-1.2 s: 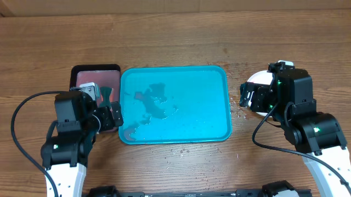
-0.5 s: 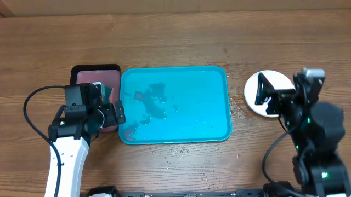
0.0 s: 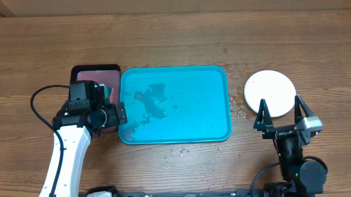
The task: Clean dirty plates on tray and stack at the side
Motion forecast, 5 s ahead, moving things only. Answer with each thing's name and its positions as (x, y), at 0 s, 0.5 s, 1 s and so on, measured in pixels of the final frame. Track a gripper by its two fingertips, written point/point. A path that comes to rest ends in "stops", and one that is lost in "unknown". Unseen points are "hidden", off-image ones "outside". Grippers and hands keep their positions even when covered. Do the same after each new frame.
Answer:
robot's left gripper: (98, 119)/(124, 113) (99, 120)/(125, 114) (99, 120)/(125, 114) (99, 120)/(125, 114) (94, 120)/(122, 114) (87, 106)/(117, 104) (89, 109)/(119, 109) (96, 116)/(124, 115) stops
robot's right gripper: (263, 99)/(296, 96) (254, 108)/(283, 107) (251, 111)/(279, 109) stops

